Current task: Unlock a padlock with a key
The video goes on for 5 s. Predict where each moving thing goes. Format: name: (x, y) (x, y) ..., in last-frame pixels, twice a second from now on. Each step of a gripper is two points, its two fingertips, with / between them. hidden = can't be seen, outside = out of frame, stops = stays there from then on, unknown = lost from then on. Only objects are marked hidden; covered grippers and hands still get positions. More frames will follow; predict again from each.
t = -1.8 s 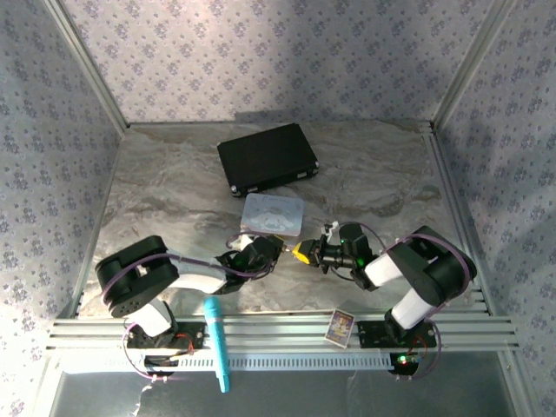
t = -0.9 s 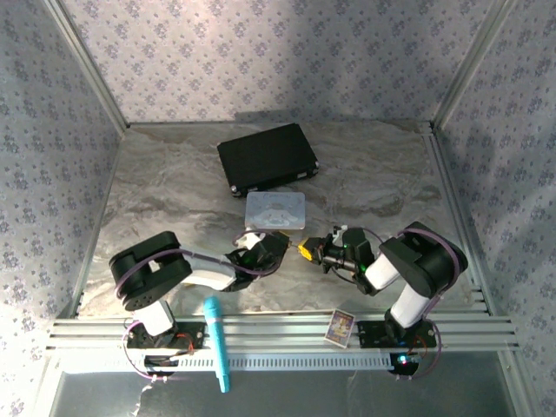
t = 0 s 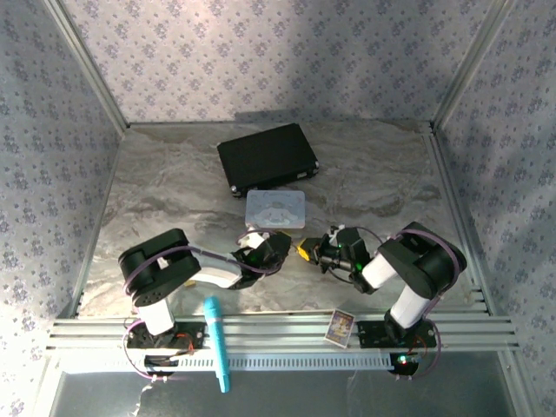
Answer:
pale blue and pink tin box: (275, 213) (275, 211) (274, 214) (274, 217) (277, 222) (278, 222) (279, 222) (277, 222) (275, 222) stops
brass padlock: (283, 240) (283, 239) (282, 242) (282, 245) (279, 250) (279, 251) (279, 252) (278, 252) (276, 252) stops
small silver key: (295, 246) (295, 245) (294, 248) (293, 251) (292, 255) (291, 257) (290, 258) (289, 258) (289, 258) (289, 259) (285, 263)
left gripper: (290, 238)/(287, 245) (291, 237)/(287, 245) (290, 241)/(285, 248) (289, 244)/(284, 251) (287, 248)/(282, 256) (287, 249)/(282, 257) (286, 250)/(281, 258) (285, 250)/(280, 258) (284, 250)/(280, 258) (285, 251)/(280, 259) (283, 255)/(277, 262)
right gripper: (297, 247)/(297, 249) (295, 243)/(295, 247) (294, 246)/(294, 249) (293, 249)/(293, 252) (301, 251)/(301, 259) (293, 256)/(292, 263) (288, 258)/(288, 262) (289, 256)/(288, 261) (288, 255)/(289, 262) (289, 250)/(291, 259) (295, 233)/(296, 244)

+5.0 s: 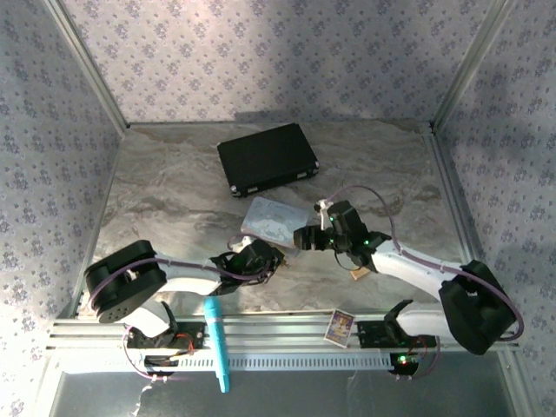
small silver key: (285, 263) (270, 271) hidden hidden hidden hidden (265, 274) hidden hidden (270, 274) (282, 273)
left gripper: (283, 255)/(277, 262) (274, 258)/(268, 266) (295, 253)/(294, 266) (310, 256)/(310, 270) (322, 261)/(322, 276) (293, 251)/(294, 266) (236, 231)/(239, 246) (238, 234)/(240, 249) (243, 234)/(244, 249) (257, 224)/(254, 240) (290, 236)/(281, 248)
right gripper: (295, 233)/(296, 244) (286, 223)/(288, 234) (285, 219)/(287, 231) (288, 218)/(290, 229) (292, 216)/(294, 227) (281, 230)/(284, 242) (261, 255)/(264, 268) (260, 259)/(264, 270) (261, 262)/(264, 272) (267, 262)/(268, 271) (281, 262)/(281, 268)

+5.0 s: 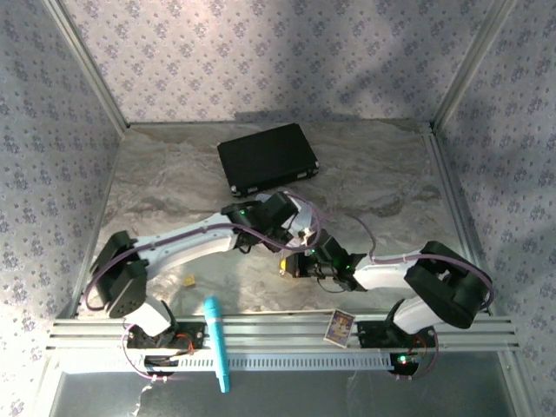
pale blue and pink tin box: (281, 219) (293, 218) (299, 218) (299, 214) (298, 210) stops
brass padlock: (282, 260) (299, 259) (306, 257) (311, 253) (317, 248) (317, 247) (320, 246) (320, 246) (321, 246) (321, 246) (327, 244)
small silver key: (282, 273) (298, 269) (301, 268) (305, 262) (309, 255) (309, 255) (311, 254) hidden hidden hidden (330, 252)
left gripper: (290, 236)/(281, 248) (297, 247)/(286, 256) (311, 241)/(302, 249) (317, 241)/(309, 249) (320, 241)/(314, 248) (321, 241)/(314, 248) (323, 241)/(317, 248) stops
right gripper: (281, 262)/(281, 268) (299, 260)/(299, 265) (303, 259)/(305, 263) (308, 254)/(308, 258) (313, 248)/(314, 253) (314, 248)/(315, 253) (322, 245)/(324, 250) (324, 244)/(326, 250) (327, 243)/(328, 249) (327, 243)/(328, 248) (332, 243)/(332, 248)

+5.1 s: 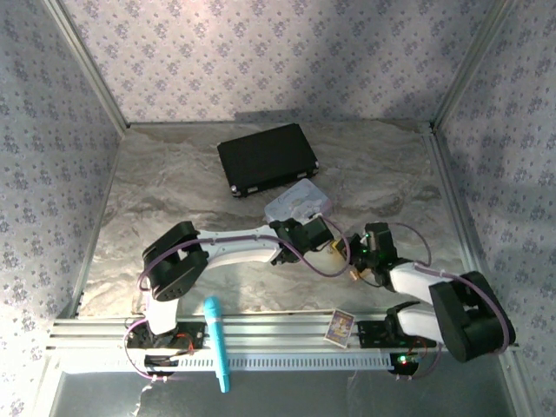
pale blue and pink tin box: (298, 208) (296, 206) (294, 205) (294, 205) (292, 204) (288, 204) (281, 207) (281, 207) (279, 206) stops
brass padlock: (328, 243) (325, 245) (325, 248) (327, 250) (321, 249) (311, 246) (295, 242) (314, 250) stops
small silver key: (330, 252) (324, 254) (321, 257) (322, 259) (316, 259) (305, 257) (289, 254) (314, 263) stops
left gripper: (326, 238)/(319, 246) (321, 235)/(314, 243) (317, 232)/(311, 241) (317, 232)/(311, 241) (316, 231)/(310, 240) (309, 230)/(302, 239) (295, 229)/(288, 238) (295, 229)/(288, 238) (287, 226)/(280, 237) (279, 223)/(272, 235) (262, 219)/(256, 232)
right gripper: (334, 242)/(333, 248) (327, 245)/(326, 250) (324, 248)/(323, 252) (325, 251)/(324, 256) (319, 250)/(318, 256) (309, 248)/(307, 253) (292, 243)/(291, 248) (310, 252)/(310, 257) (321, 235)/(321, 242) (333, 219)/(332, 228) (343, 208)/(343, 219)

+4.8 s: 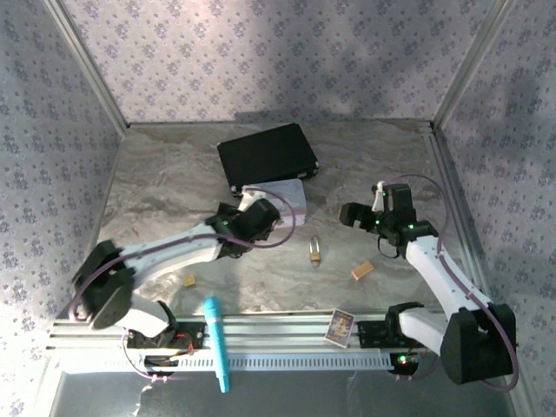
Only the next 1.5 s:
left gripper: (275, 222)/(267, 235) (244, 215)/(239, 229) (213, 209)/(211, 223) (189, 204)/(189, 218)
right gripper: (340, 208)/(339, 219) (349, 207)/(348, 218) (358, 206)/(357, 217) (365, 205)/(365, 216)

